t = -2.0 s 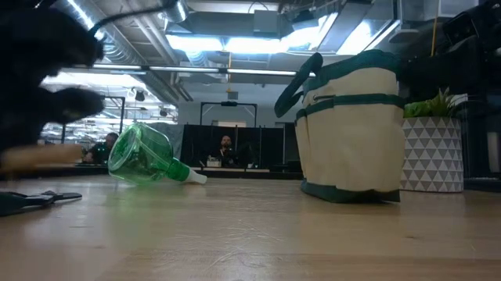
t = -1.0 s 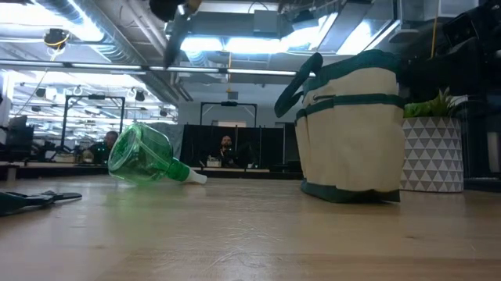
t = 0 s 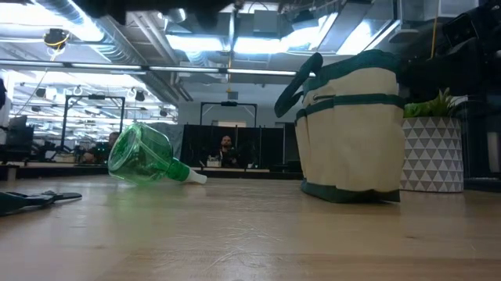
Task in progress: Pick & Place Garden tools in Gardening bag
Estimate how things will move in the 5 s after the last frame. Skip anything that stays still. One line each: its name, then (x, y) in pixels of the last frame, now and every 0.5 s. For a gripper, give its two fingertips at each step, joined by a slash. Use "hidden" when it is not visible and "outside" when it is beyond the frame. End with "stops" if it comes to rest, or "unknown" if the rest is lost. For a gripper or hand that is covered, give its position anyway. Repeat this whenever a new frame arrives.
wooden-handled garden trowel: (234, 7) (266, 3) (285, 3) (305, 3) (312, 3) (309, 2) (319, 10) (333, 37) (339, 64) (341, 80) hidden
robot's left gripper: outside outside outside outside outside outside outside (346, 13)/(345, 9) (352, 43)/(352, 38) (352, 46)/(352, 39) (339, 10)/outside

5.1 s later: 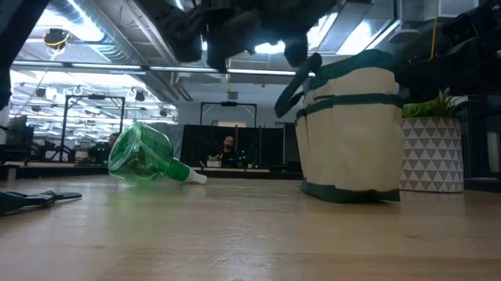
robot's left gripper: outside (298, 26)/(297, 24) (256, 51)/(256, 51) (213, 82)/(213, 82) (162, 107)/(162, 106) (117, 118)/(117, 117) (69, 105)/(69, 105) (48, 102)/(44, 99) (22, 117)/outside outside outside

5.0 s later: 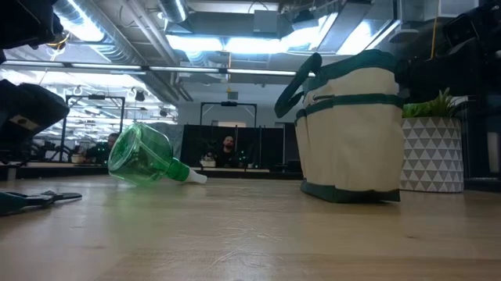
green-handled pruning shears: (17, 201) (17, 201) (7, 200) (22, 197) (54, 194) (86, 190) (124, 187) (149, 185) (176, 182) (186, 181) (174, 185)
robot's left gripper: outside outside outside outside outside (48, 207)/(48, 207) (102, 202)/(101, 202) (132, 199)/(132, 199) (173, 193)/(173, 193) (170, 195)/(169, 195) (164, 190)/(146, 187)

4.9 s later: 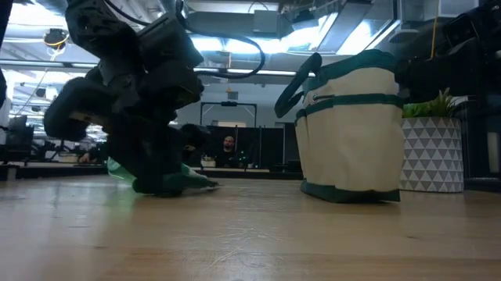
green-handled pruning shears: (175, 184) (171, 187) (171, 188) (171, 186) (173, 184) (178, 187) (172, 187) (164, 187) (163, 185) (172, 181) (179, 129)
green spray bottle: (149, 157) (146, 157) (150, 158) (154, 158) (148, 159) (133, 159) stops
robot's left gripper: (170, 195)/(156, 194) (181, 110)/(163, 96) (192, 134)/(196, 119) (181, 183)/(188, 176) (160, 183)/(164, 177) (156, 177)/(163, 169) (159, 190)/(169, 181) (138, 190)/(137, 189) (145, 184)/(142, 185) (158, 182)/(156, 182) (162, 159)/(160, 159)

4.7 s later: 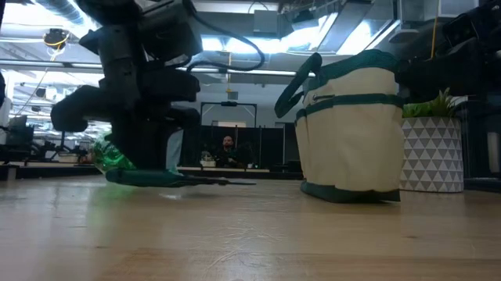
green-handled pruning shears: (176, 180) (182, 96) (196, 39) (223, 23) (251, 8) (267, 2) (275, 2) (280, 4) (280, 6) (292, 12) (309, 19)
robot's left gripper: (157, 181)/(155, 181) (167, 128)/(165, 128) (187, 47)/(186, 46) (222, 2)/(220, 1) (262, 3)/(261, 2) (273, 5)/(273, 3) outside (271, 26)/(271, 25) (268, 35)/(268, 34) (267, 39)/(267, 38) (280, 51)/(281, 50)

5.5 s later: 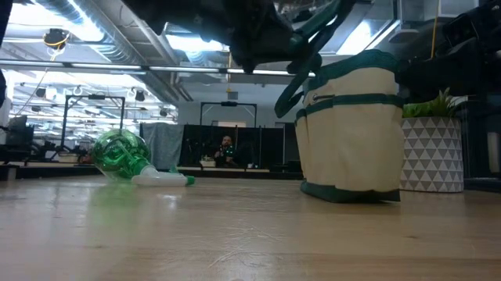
green-handled pruning shears: (325, 26) (326, 16) (326, 6) (337, 12) (338, 49) hidden hidden hidden hidden hidden hidden
robot's left gripper: (309, 54)/(310, 53) (309, 43)/(310, 41) (312, 28)/(312, 27) (337, 20)/(338, 18) (337, 58)/(339, 56) (334, 77)/(337, 73) (328, 47)/(330, 43) (252, 17)/(251, 14) (200, 54)/(198, 51) (189, 75)/(188, 72) (176, 92)/(174, 88)

